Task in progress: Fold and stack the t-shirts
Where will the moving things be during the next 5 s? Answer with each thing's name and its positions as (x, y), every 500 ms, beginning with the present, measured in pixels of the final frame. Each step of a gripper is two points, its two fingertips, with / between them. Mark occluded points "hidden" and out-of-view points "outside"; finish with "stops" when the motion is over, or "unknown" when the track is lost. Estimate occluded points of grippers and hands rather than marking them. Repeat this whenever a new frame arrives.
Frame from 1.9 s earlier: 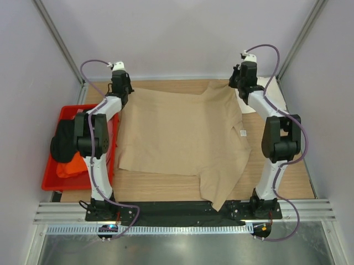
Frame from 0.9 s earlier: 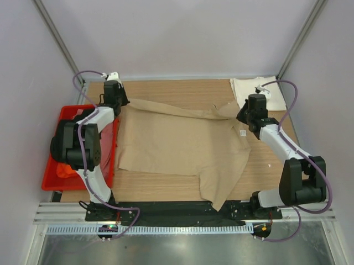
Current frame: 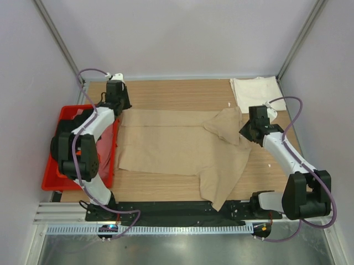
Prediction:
robot's left gripper: (125, 103)/(128, 102) (146, 115)/(149, 115) (148, 128)/(151, 127) (149, 126)/(153, 124) (145, 129)/(149, 128) (149, 131)/(154, 130) (142, 142)/(147, 141) (139, 144)/(145, 142) (163, 124)/(172, 121) (150, 120)/(159, 116) (131, 125)/(141, 122)
robot's right gripper: (242, 133)/(245, 134) (244, 147)/(246, 149) (259, 157)/(261, 159) (251, 146)/(251, 146) (252, 152)/(252, 152) (258, 136)/(259, 137) (250, 133)/(252, 134) (249, 126)/(252, 130) (241, 128)/(246, 132) (219, 132)/(227, 133) (221, 137)/(227, 136)

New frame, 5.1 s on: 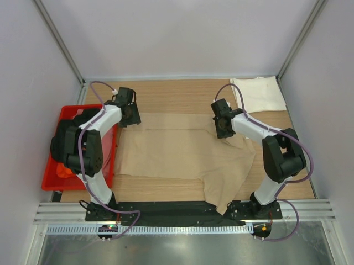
robot's left gripper: (128, 126)/(137, 123) (122, 128)/(132, 125) (124, 128)/(131, 126) (124, 128)/(128, 127) (123, 128)/(128, 127) (125, 125)/(127, 125) (124, 125)/(126, 125) (125, 127)/(125, 127) (123, 121)/(123, 121) (123, 125)/(123, 125) (122, 128)/(122, 128)
robot's right gripper: (222, 137)/(225, 137) (222, 132)/(222, 132) (221, 132)/(221, 132) (221, 134)/(221, 134) (220, 136)/(220, 136) (220, 136)/(220, 136) (220, 136)/(220, 136) (220, 136)/(220, 136) (226, 136)/(226, 136) (229, 138)/(229, 138) (229, 143)/(229, 143)

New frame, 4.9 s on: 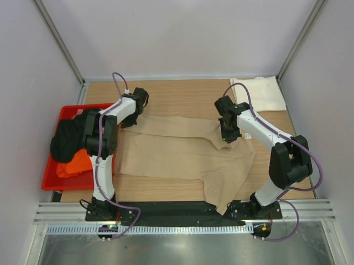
robot's left gripper: (122, 127)/(122, 127) (120, 128)/(124, 129) (140, 116)/(145, 116) (139, 119)/(144, 118) (139, 119)/(144, 118) (139, 119)/(145, 118) (165, 117)/(172, 116) (204, 147)/(209, 146) (208, 144)/(213, 144) (213, 145)/(213, 145) (213, 140)/(213, 140)
robot's right gripper: (229, 142)/(229, 142) (230, 137)/(236, 137) (240, 115)/(246, 117) (236, 116)/(241, 117) (241, 122)/(241, 122) (249, 122)/(249, 122) (253, 123)/(258, 127) (248, 137)/(252, 141) (244, 149)/(246, 152) (239, 154)/(241, 156) (235, 153)/(236, 154)

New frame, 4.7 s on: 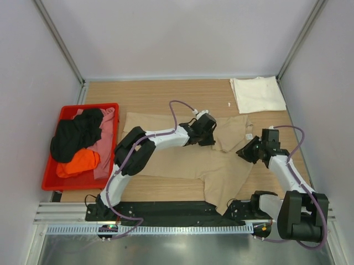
robot's left gripper: (214, 143)/(214, 143) (211, 137)/(211, 137) (209, 134)/(209, 134) (208, 131)/(208, 131) (208, 132)/(208, 132) (208, 132)/(208, 132) (208, 132)/(208, 132) (208, 132)/(208, 132) (206, 139)/(206, 139) (208, 141)/(208, 141) (206, 143)/(206, 143)
robot's right gripper: (237, 153)/(238, 154) (234, 153)/(235, 154) (235, 151)/(235, 152) (232, 149)/(234, 150) (232, 147)/(233, 148) (233, 147)/(234, 149) (233, 147)/(233, 147) (235, 144)/(235, 144) (241, 145)/(241, 145) (244, 146)/(244, 146) (245, 148)/(245, 148)

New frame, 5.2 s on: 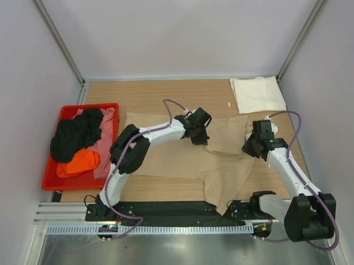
robot's left gripper: (207, 144)/(207, 144) (202, 147)/(206, 146) (177, 124)/(181, 123) (167, 130)/(172, 128) (170, 126)/(176, 124) (168, 115)/(174, 112) (161, 124)/(166, 122) (161, 123)/(167, 120) (162, 120)/(167, 117) (159, 118)/(165, 116) (160, 118)/(165, 115)
robot's right gripper: (245, 151)/(245, 151) (242, 154)/(246, 157) (237, 132)/(240, 134) (249, 133)/(252, 136) (253, 132)/(256, 135) (249, 125)/(254, 130) (247, 126)/(249, 128) (254, 128)/(254, 128) (249, 120)/(253, 123) (245, 121)/(248, 122) (254, 124)/(254, 124)

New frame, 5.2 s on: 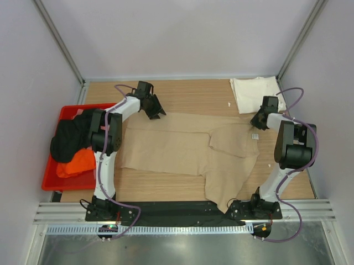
robot's left gripper: (160, 117)/(165, 114) (161, 115)/(166, 111) (195, 136)/(200, 135) (208, 146)/(213, 146) (212, 146)/(215, 145) (214, 143)/(214, 143) (212, 143)/(212, 143) (211, 145)/(211, 145) (209, 146)/(209, 146) (201, 141)/(207, 140) (174, 117)/(179, 116)
robot's right gripper: (255, 125)/(255, 125) (258, 121)/(263, 124) (251, 144)/(256, 148) (244, 153)/(249, 157) (245, 154)/(246, 154) (246, 152)/(246, 152) (247, 151)/(247, 151) (248, 153)/(248, 153) (247, 160)/(247, 160) (249, 140)/(252, 143) (247, 126)/(249, 128)

